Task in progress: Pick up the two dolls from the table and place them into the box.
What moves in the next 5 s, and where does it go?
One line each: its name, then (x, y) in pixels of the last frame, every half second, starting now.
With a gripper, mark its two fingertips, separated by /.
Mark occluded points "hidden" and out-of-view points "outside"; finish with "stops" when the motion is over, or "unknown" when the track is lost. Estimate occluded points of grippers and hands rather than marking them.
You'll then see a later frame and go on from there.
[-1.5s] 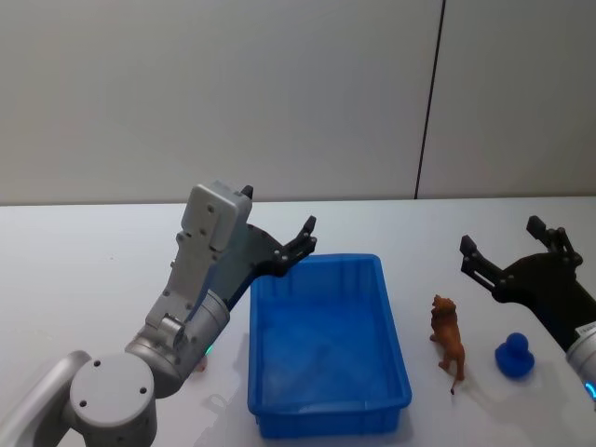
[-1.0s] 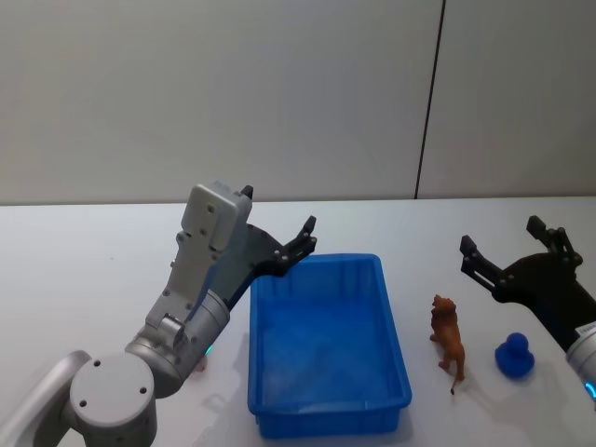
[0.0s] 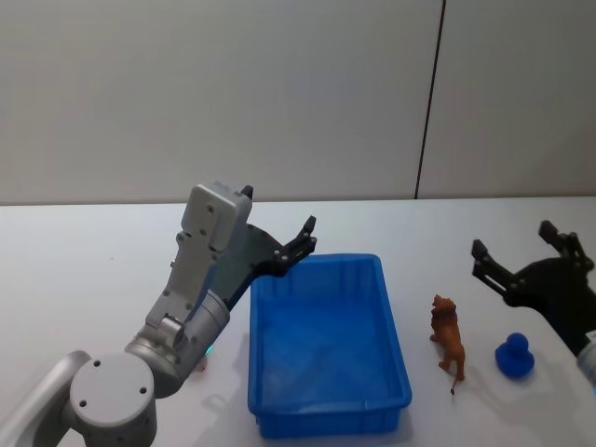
blue rubber duck: (514, 356) (514, 356) (514, 356) (514, 356) (514, 356) (513, 355) (508, 354) (499, 354) (495, 343) (489, 304) (469, 254)
robot's right gripper: (478, 249)/(541, 230) (538, 282)/outside (551, 332)/outside (522, 357)/(582, 338) (499, 360)/(556, 341) (471, 357)/(525, 338) (464, 355)/(512, 337) (472, 350)/(498, 340) (476, 343)/(492, 336) (477, 300)/(490, 294) (458, 247)/(468, 242)

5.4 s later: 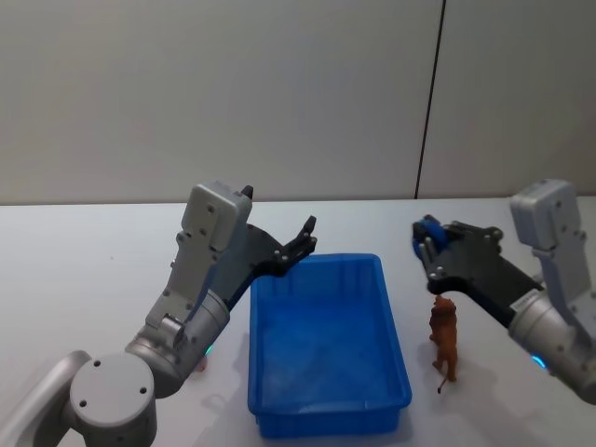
blue rubber duck: (431, 238) (363, 257) (332, 274) (301, 292) (277, 306) (276, 310) stops
robot's right gripper: (420, 231)/(427, 226) (351, 250)/(357, 245) (277, 295)/(292, 277) (247, 321)/(280, 279) (294, 309)/(334, 264) (376, 275)/(421, 237) (435, 288)/(484, 252) (456, 341)/(507, 305) (447, 345)/(500, 314) (436, 339)/(489, 314) (427, 341)/(478, 318)

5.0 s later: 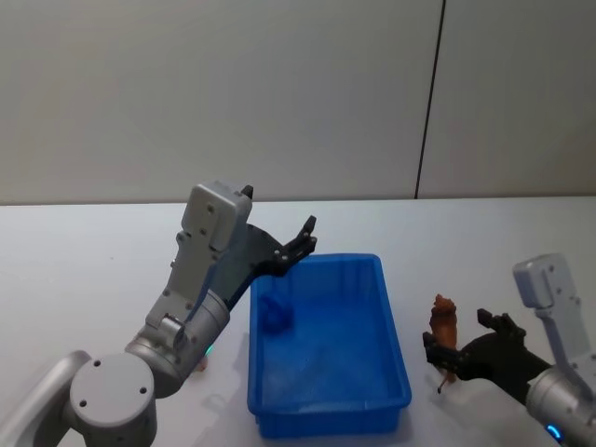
brown toy lion: (444, 338) (444, 338) (444, 338) (442, 336) (441, 327) (444, 292) (433, 243) (400, 214) (362, 248) (326, 310) (310, 339)
robot's right gripper: (427, 341)/(478, 318) (418, 351)/(467, 329) (418, 361)/(464, 340) (428, 359)/(453, 348) (435, 358)/(448, 352) (438, 325)/(451, 319) (429, 268)/(443, 261) (396, 238)/(409, 229) (363, 262)/(374, 253) (347, 291)/(364, 276) (337, 303)/(371, 272)

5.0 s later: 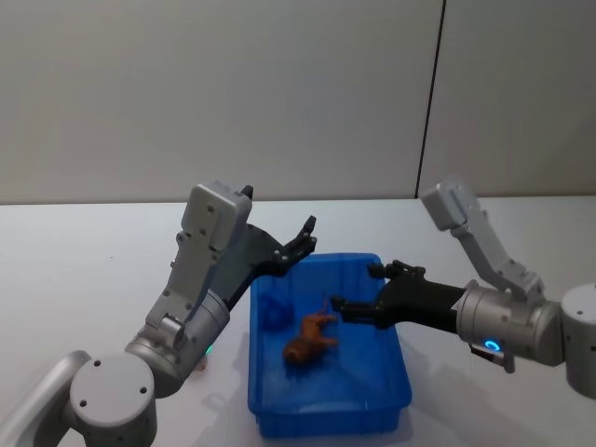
pink toy pig: (196, 336) (196, 336) (196, 336) (196, 336) (196, 336) (196, 336) (196, 336) (196, 336) (194, 335) (193, 330) (195, 305)
robot's left gripper: (250, 188)/(309, 218) (250, 188)/(309, 218) (251, 188)/(310, 218) (227, 206)/(286, 234) (181, 247)/(240, 269) (178, 284)/(233, 301) (178, 304)/(229, 317) (173, 318)/(222, 327) (177, 324)/(216, 331) (184, 326)/(209, 330) (185, 303)/(210, 308)
robot's right gripper: (337, 303)/(371, 272) (378, 252)/(420, 222) (464, 219)/(513, 196) (524, 211)/(578, 192) (540, 209)/(594, 191) (545, 208)/outside stops

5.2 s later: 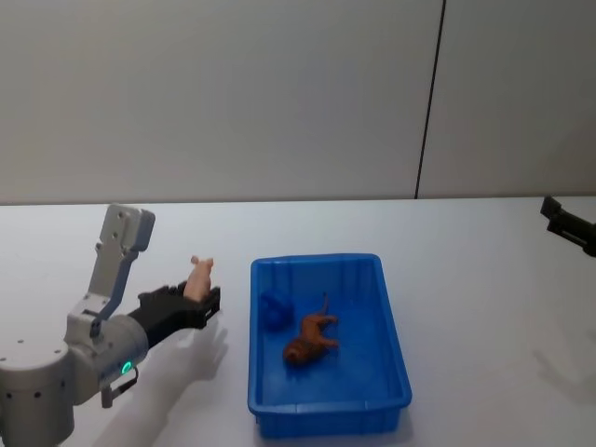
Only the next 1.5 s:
pink toy pig: (197, 290) (230, 251) (272, 238) (307, 284)
robot's left gripper: (189, 283)/(215, 289) (219, 239)/(244, 248) (270, 225)/(293, 236) (304, 253)/(325, 263)

